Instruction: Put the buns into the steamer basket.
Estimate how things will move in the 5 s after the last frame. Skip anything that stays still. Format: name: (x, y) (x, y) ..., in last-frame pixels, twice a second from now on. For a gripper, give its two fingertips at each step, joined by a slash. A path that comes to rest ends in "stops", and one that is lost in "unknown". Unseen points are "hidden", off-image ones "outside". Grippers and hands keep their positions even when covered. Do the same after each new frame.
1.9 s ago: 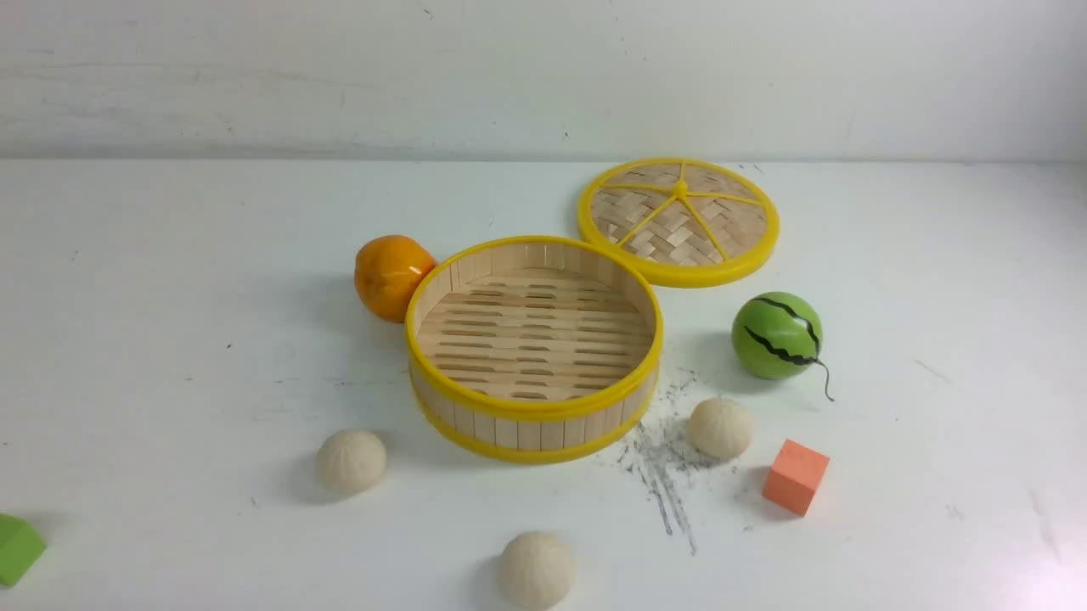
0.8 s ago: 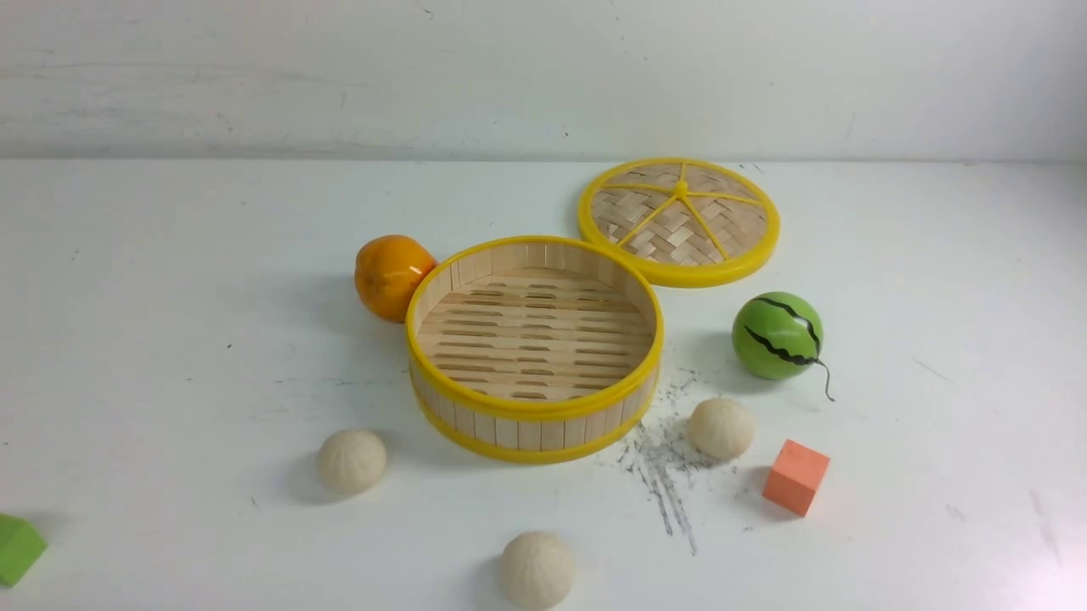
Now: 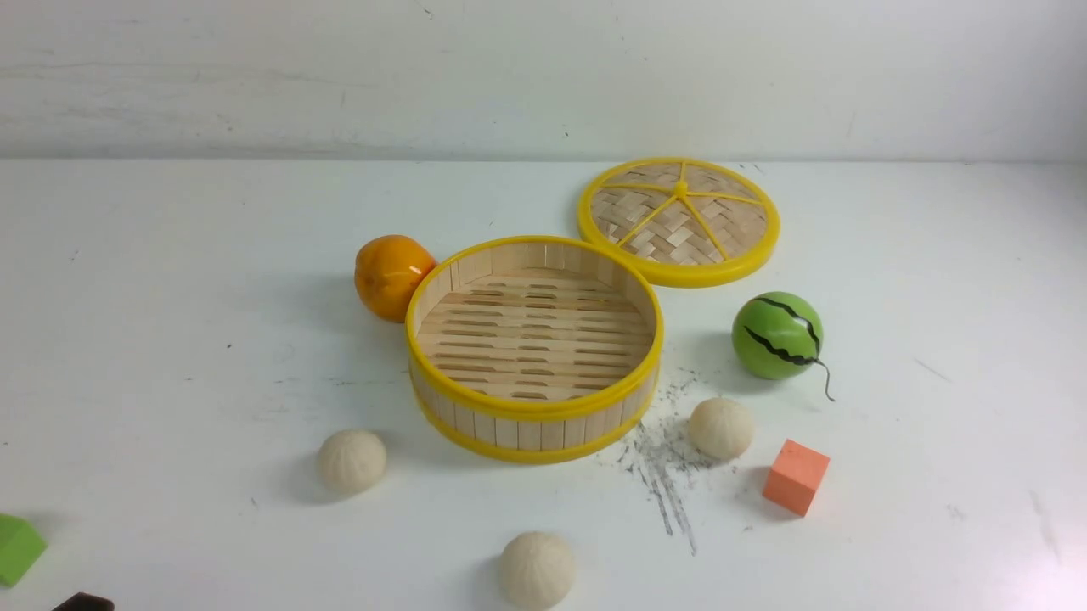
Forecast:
white bun: (352, 462) (352, 462) (352, 462) (351, 462) (361, 444) (427, 349) (467, 292) hidden hidden hidden hidden
white bun: (537, 569) (537, 569) (537, 569) (537, 569) (537, 569) (537, 569) (537, 569) (537, 569) (537, 569) (535, 570) (549, 531)
robot's left gripper: outside outside/(6, 495) (51, 459)/(56, 459) (272, 416)/(353, 429) (330, 460)/(383, 470) (405, 294)/(407, 294) (471, 332)/(493, 337) (430, 288)/(502, 301) (488, 344)/(571, 367) (503, 544)/(581, 581) (535, 555)/(556, 565)

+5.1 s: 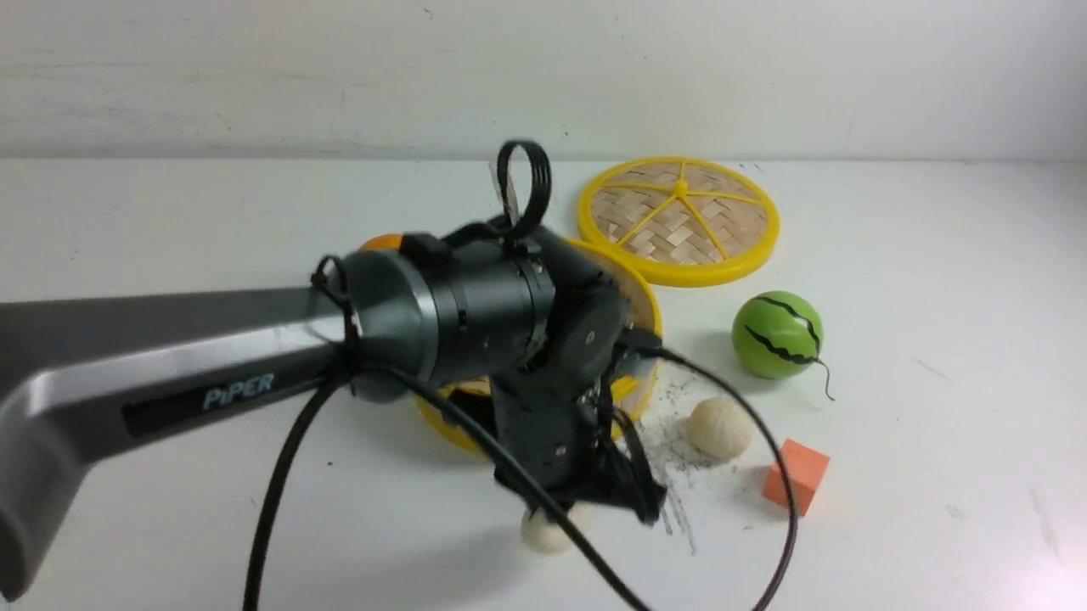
white bun: (552, 521) (544, 385) (539, 336) (538, 346) stops
robot's left gripper: (556, 503)/(559, 505) (558, 271)/(561, 272) (522, 330)/(571, 347) (500, 155)/(566, 165) (236, 127)/(255, 130) outside outside (78, 496)/(92, 500) (79, 507)/(96, 512) (73, 521)/(91, 526) (93, 571)/(113, 576)
robot's right gripper: outside outside outside outside outside outside outside outside outside (1007, 408)/(1008, 408) (764, 399)/(784, 381)

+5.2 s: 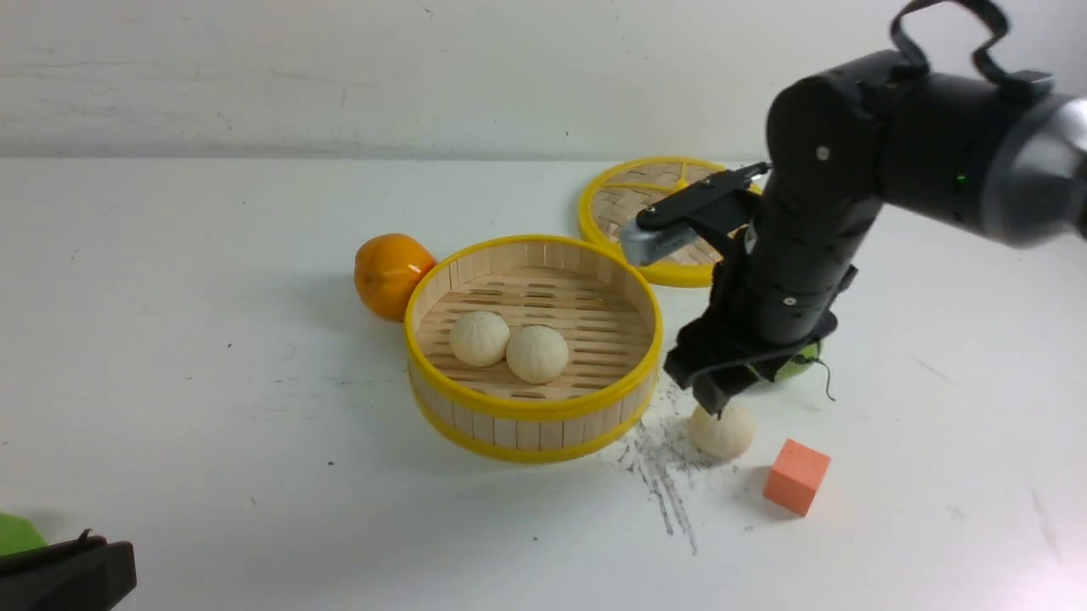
white bun: (720, 428) (725, 428) (684, 397) (644, 365) (603, 334) stops
robot's right gripper: (706, 397)/(756, 367) (685, 429)/(733, 405) (701, 414)/(718, 405) (656, 269)/(659, 267) (595, 326)/(611, 317) (583, 261)/(637, 234) (729, 147)/(729, 146) (922, 340)/(923, 339) (1061, 336)/(1061, 336) outside outside

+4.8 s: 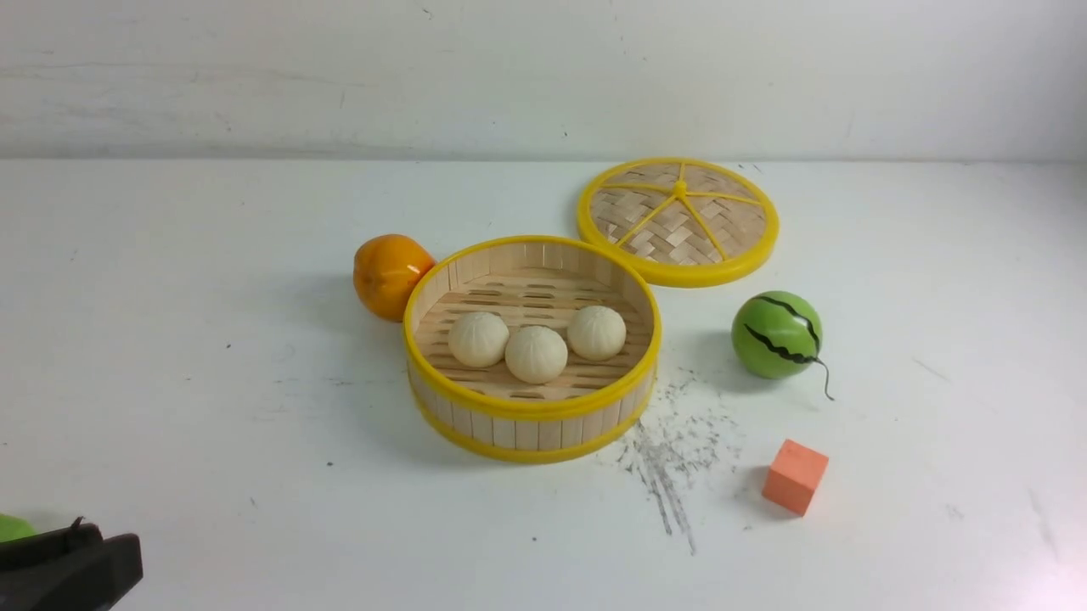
robot's left gripper: (92, 549)/(127, 559) (93, 549)/(130, 559) (92, 549)/(131, 560) (92, 549)/(131, 560) (64, 543)/(106, 556) (62, 524)/(64, 524) outside outside stops

